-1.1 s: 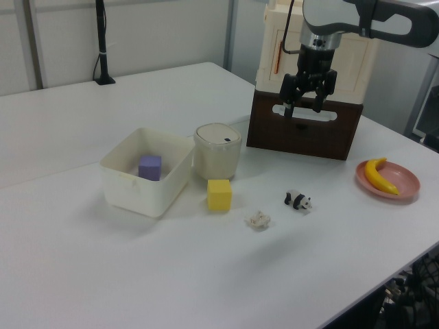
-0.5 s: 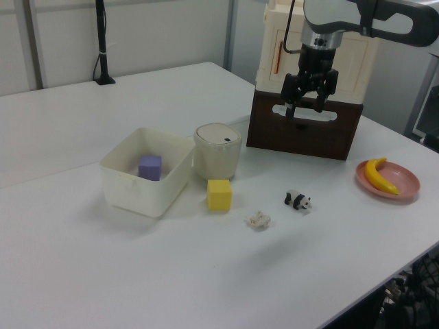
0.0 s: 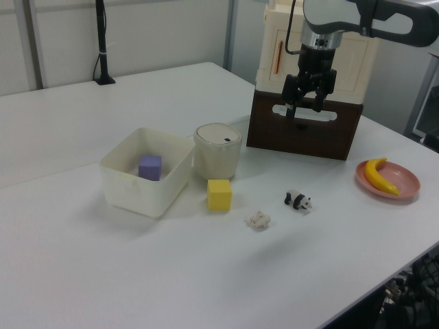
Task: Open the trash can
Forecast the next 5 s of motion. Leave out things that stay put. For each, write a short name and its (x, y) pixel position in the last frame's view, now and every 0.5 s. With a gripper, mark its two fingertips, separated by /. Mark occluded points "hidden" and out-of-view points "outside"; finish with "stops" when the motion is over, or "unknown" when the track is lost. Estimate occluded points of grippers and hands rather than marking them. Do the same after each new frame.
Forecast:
cream trash can lid: (217, 134) (217, 134) (217, 134) (217, 134) (217, 134) (217, 134) (217, 134) (217, 134) (217, 134) (213, 123) (211, 112)
gripper: (316, 111)/(291, 118) (315, 111)/(291, 118) (312, 114)/(292, 120) (301, 120)/(300, 120) (296, 120)/(296, 121) (265, 118)/(265, 118) (241, 117)/(241, 117) (225, 130)/(225, 130) (220, 135)/(220, 135) (233, 119)/(233, 119) (262, 115)/(262, 115)

